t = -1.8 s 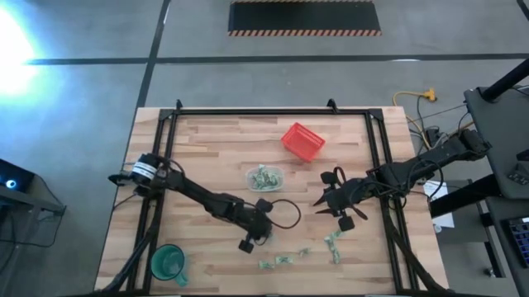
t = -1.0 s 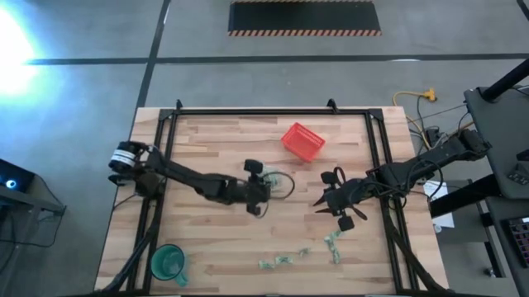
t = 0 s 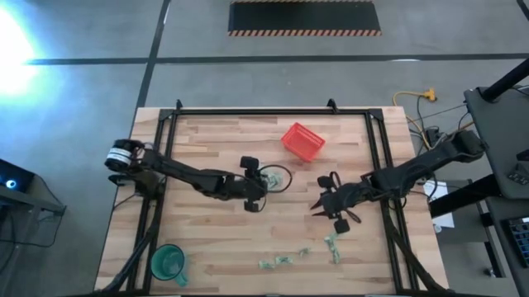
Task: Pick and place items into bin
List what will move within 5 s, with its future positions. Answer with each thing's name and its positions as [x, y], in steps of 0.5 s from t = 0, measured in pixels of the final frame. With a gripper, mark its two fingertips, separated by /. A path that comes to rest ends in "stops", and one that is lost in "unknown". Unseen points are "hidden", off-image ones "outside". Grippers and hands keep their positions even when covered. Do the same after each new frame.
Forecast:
green wrapped candy: [304, 252] [304, 252] [304, 252] [304, 252] [304, 251] [304, 250] [297, 232] [281, 190] [274, 174] stops
robot's left gripper: [267, 176]/[267, 185] [266, 187]/[266, 197] [263, 189]/[262, 198] [256, 194]/[255, 204] stops
robot's right gripper: [312, 214]/[311, 210] [309, 235]/[306, 230] [308, 246]/[305, 240] [304, 252]/[300, 245] [303, 252]/[300, 247] [302, 249]/[302, 249] [295, 236]/[295, 235] [279, 188]/[279, 188] [275, 171]/[275, 170] [271, 172]/[271, 172] [271, 173]/[271, 173]

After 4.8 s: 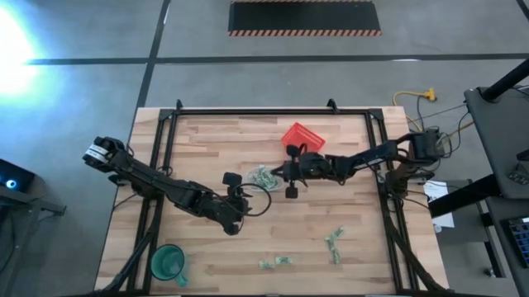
robot's left gripper: [252, 196]/[252, 206] [252, 196]/[252, 206] [255, 199]/[254, 209] [267, 226]/[264, 236] [286, 247]/[283, 257] [287, 255]/[283, 265] [281, 256]/[278, 265] [282, 254]/[278, 263] [283, 249]/[280, 259] [284, 254]/[280, 263] [278, 252]/[275, 261]
robot's right gripper: [271, 172]/[271, 172] [271, 178]/[271, 177] [273, 179]/[272, 173] [301, 188]/[300, 181] [316, 193]/[314, 187] stops

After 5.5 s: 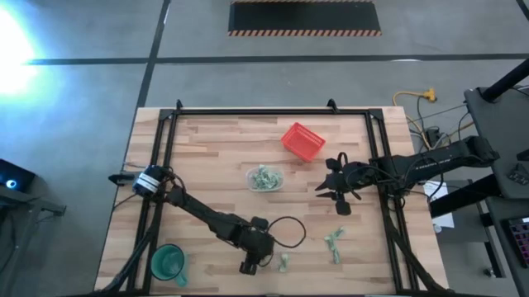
green wrapped candy: [264, 264] [264, 264] [264, 264] [264, 264] [264, 264] hidden hidden [274, 187] [273, 184] stops
robot's left gripper: [262, 249]/[260, 259] [257, 248]/[255, 259] [264, 258]/[261, 268] [267, 259]/[264, 268] [265, 256]/[263, 265] [264, 255]/[264, 257] [267, 228]/[267, 229] [270, 191]/[270, 192] [266, 177]/[266, 178] [264, 173]/[265, 180] [253, 190]/[254, 199]
robot's right gripper: [316, 196]/[316, 191] [316, 195]/[315, 191] [316, 195]/[315, 192] [315, 196]/[315, 192] [315, 196]/[315, 192] [315, 196]/[315, 192] [315, 195]/[314, 192] [314, 195]/[313, 192] [314, 195]/[313, 192] [309, 212]/[307, 209] [304, 246]/[301, 244]

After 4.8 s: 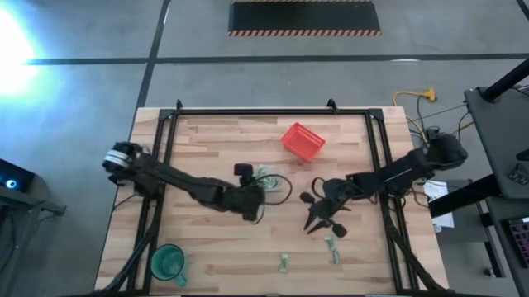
green wrapped candy: [283, 262] [283, 262] [283, 262] [283, 262] [283, 261] [281, 240] [275, 207] [269, 180] stops
robot's left gripper: [262, 181]/[263, 190] [244, 193]/[246, 202] stops
robot's right gripper: [306, 233]/[304, 230] [296, 262]/[293, 259] [287, 268]/[282, 262] [287, 268]/[279, 258] [285, 263]/[282, 260] [283, 243]/[283, 243] [274, 199]/[274, 198] [270, 181]/[270, 181] [273, 182]/[272, 175] [312, 215]/[310, 208] [336, 236]/[335, 231]

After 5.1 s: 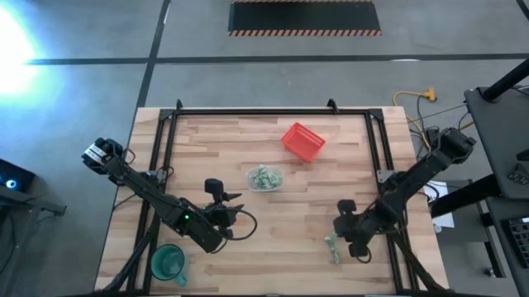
green wrapped candy: [337, 233] [337, 233] [337, 233] [336, 233] [330, 223] [318, 209] [293, 185] [276, 172] [271, 172] stops
robot's right gripper: [338, 236]/[337, 231] [340, 232]/[339, 228] [338, 235]/[338, 230] [338, 234]/[337, 225] [334, 227]/[334, 226] [317, 206]/[317, 205] [290, 181]/[290, 181] [275, 172]/[275, 171] [271, 171]/[271, 171] [274, 176]/[275, 168] [311, 210]/[309, 204]

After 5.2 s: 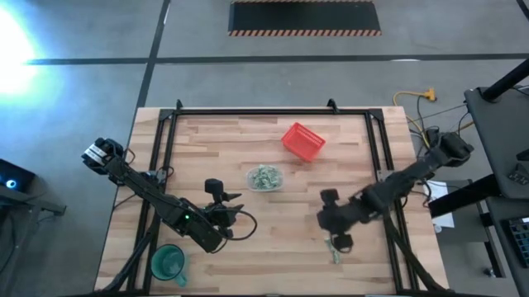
green wrapped candy: [330, 243] [330, 243] [330, 243] hidden hidden hidden hidden hidden hidden hidden [267, 168]
robot's right gripper: [321, 226]/[319, 219] [330, 236]/[330, 228] [331, 242]/[332, 230] [329, 243]/[330, 230] [329, 245]/[330, 233] [330, 239]/[330, 234] [329, 235]/[329, 235] [313, 224]/[313, 224] [295, 201]/[295, 201] [278, 181]/[278, 181] [268, 166]/[268, 166]

